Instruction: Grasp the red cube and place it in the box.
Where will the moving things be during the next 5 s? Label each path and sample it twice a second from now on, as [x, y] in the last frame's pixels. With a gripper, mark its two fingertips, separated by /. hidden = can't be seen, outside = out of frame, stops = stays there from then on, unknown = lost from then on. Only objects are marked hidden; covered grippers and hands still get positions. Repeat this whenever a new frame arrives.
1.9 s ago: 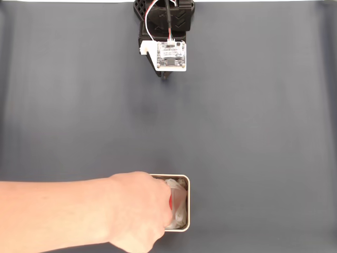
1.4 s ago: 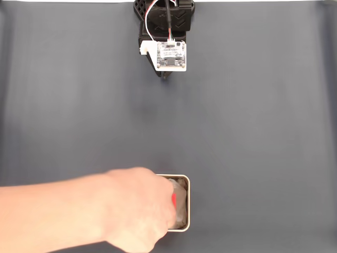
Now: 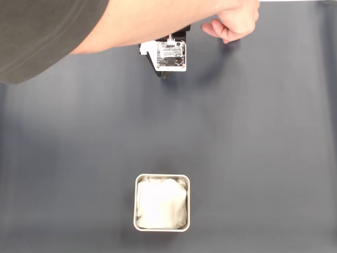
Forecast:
black robot gripper: [161, 77]/[165, 79] [161, 77]/[165, 79] [161, 77]/[165, 79] [161, 77]/[165, 79] [161, 77]/[165, 79] [160, 78]/[166, 79] [160, 79]/[166, 80] [160, 80]/[167, 81] [175, 76]/[183, 77] [202, 68]/[210, 66] [223, 59]/[231, 56]

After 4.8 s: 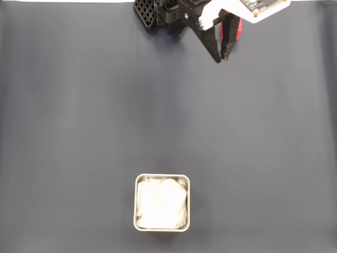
black robot gripper: [219, 63]/[226, 60] [230, 53]/[238, 49] [237, 43]/[244, 38] [237, 34]/[243, 29] [237, 25]/[242, 20] [235, 21]/[238, 9] [235, 24]/[235, 2] [237, 32]/[235, 6] [237, 38]/[234, 10] [233, 40]/[231, 13] [230, 43]/[227, 15]

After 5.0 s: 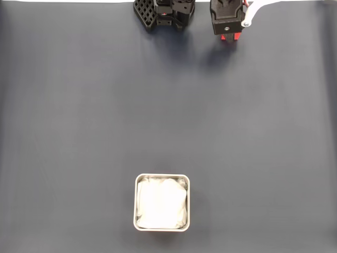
red cube: [231, 27] [231, 27] [231, 27] [231, 31] [241, 32] [251, 32] [259, 44] [266, 64] [265, 83] [256, 108] [239, 132]
black robot gripper: [230, 43]/[227, 15] [230, 43]/[228, 17] [230, 43]/[228, 20] [230, 43]/[230, 27] [239, 44]/[240, 28] [248, 45]/[251, 28] [255, 56]/[261, 39] [258, 77]/[270, 61] [255, 95]/[273, 81] [244, 119]/[266, 106] [226, 141]/[251, 131]

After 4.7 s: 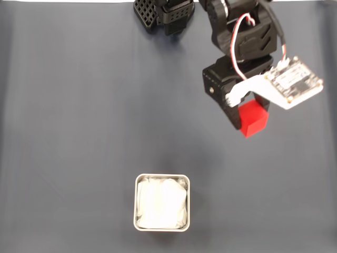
red cube: [252, 118] [231, 141] [211, 163] [196, 179] [184, 190] [173, 201] [168, 206] [167, 206] hidden hidden hidden
black robot gripper: [239, 130]/[263, 117] [218, 148]/[243, 140] [197, 166]/[224, 163] [182, 180]/[209, 179] [171, 190]/[197, 190] [160, 200]/[186, 201] [155, 205]/[181, 206] [154, 207]/[180, 208] [150, 207]/[192, 211] [149, 207]/[198, 212] [148, 207]/[199, 211]

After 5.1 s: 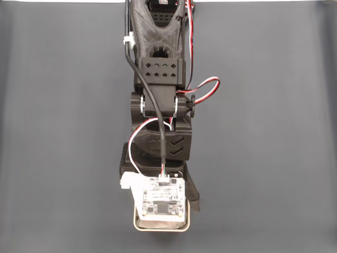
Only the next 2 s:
black robot gripper: [148, 207]/[199, 211] [155, 173]/[182, 175] [160, 135]/[168, 136] [163, 99]/[168, 100] [165, 78]/[170, 80]

